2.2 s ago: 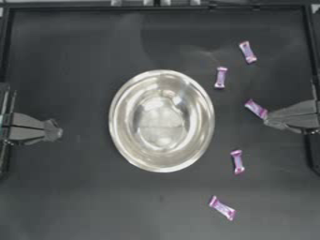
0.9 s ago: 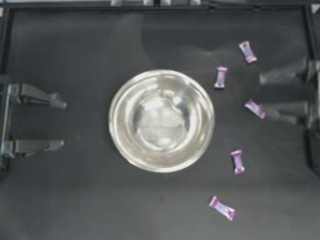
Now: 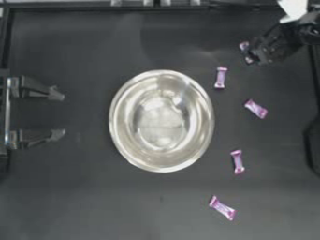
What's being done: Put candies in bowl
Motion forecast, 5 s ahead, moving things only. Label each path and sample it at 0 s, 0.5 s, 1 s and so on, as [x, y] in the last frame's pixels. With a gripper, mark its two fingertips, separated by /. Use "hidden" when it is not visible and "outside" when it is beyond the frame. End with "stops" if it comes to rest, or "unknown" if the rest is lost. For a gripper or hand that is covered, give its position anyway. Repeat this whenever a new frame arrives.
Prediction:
pink wrapped candy: [248, 52] [248, 52] [248, 52] [248, 52] [248, 52] [245, 52] [239, 52] [232, 52] [218, 62] [191, 87] [165, 113]
right gripper: [254, 46]/[245, 53] [259, 43]/[245, 50] [258, 42]/[244, 48] [256, 46]/[242, 52] [254, 49]/[241, 55] [250, 50]/[238, 55] [242, 49]/[233, 54] [235, 49]/[228, 54] [222, 56]/[215, 62] [202, 74]/[192, 83] [183, 92]/[168, 104]

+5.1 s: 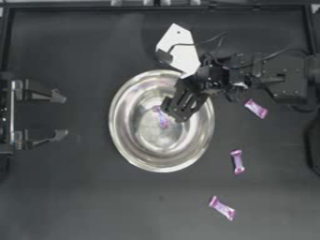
pink wrapped candy: [256, 109] [256, 109] [256, 109] [256, 109] [256, 109] [256, 109] [256, 109] [256, 109] [255, 109] [247, 101] [223, 92]
right gripper: [179, 95]/[164, 108] [200, 81]/[185, 94] [232, 72]/[218, 84] [253, 83]/[241, 95] [260, 94]/[248, 106] [260, 100]/[250, 111] [260, 102]/[249, 114] [259, 104]/[249, 116] [258, 106]/[250, 115] [249, 99]/[245, 104] [227, 91]/[222, 96]

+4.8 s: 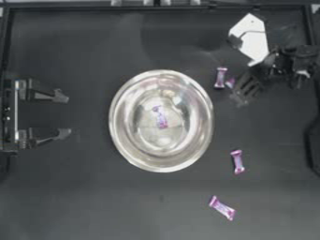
pink wrapped candy: [237, 89] [204, 98] [189, 106] [175, 113] stops
right gripper: [239, 87]/[235, 92] [208, 96]/[203, 102] [198, 98]/[188, 108] [190, 99]/[174, 113] [208, 80]/[192, 91] [224, 64]/[207, 70] [226, 69]/[209, 73] [226, 69]/[208, 71] [226, 71]/[208, 73] [226, 73]/[210, 75] [226, 74]/[216, 75]

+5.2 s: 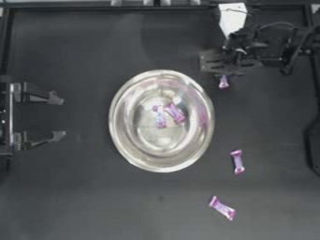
pink wrapped candy: [222, 78] [223, 78] [223, 70] [205, 70] [179, 90] [161, 119] [154, 136] stops
right gripper: [226, 74]/[218, 76] [226, 74]/[219, 76] [226, 67]/[219, 68] [208, 67]/[202, 69] [183, 88]/[176, 92] [172, 105]/[161, 115] [180, 111]/[164, 126] [202, 117]/[186, 130] [229, 130]/[212, 140] [246, 144]/[229, 151] [251, 154]/[234, 159]

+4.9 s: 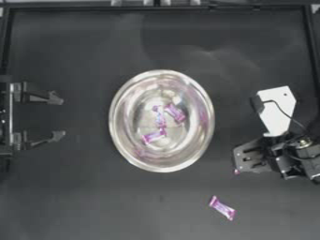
pink wrapped candy: [238, 162] hidden [238, 162] [238, 162] [238, 162] [238, 162] hidden hidden [223, 139] [201, 120] [181, 119]
right gripper: [251, 153]/[234, 158] [249, 157]/[232, 162] [246, 160]/[228, 164] [244, 161]/[227, 165] [243, 161]/[229, 164] [241, 161]/[232, 164] [239, 161]/[233, 163] [237, 156]/[230, 158] [227, 140]/[220, 142] [205, 121]/[199, 124] [186, 110]/[176, 117]

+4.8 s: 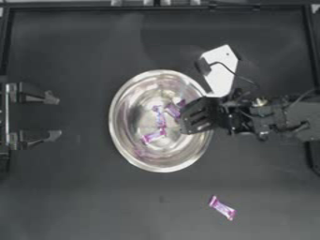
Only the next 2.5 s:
pink wrapped candy: [185, 112] [174, 134] [174, 139] stops
right gripper: [189, 112]/[182, 115] [181, 106]/[161, 121] [187, 104]/[167, 121] [217, 158]/[202, 172] [221, 195]/[208, 208] [223, 203]/[211, 216]

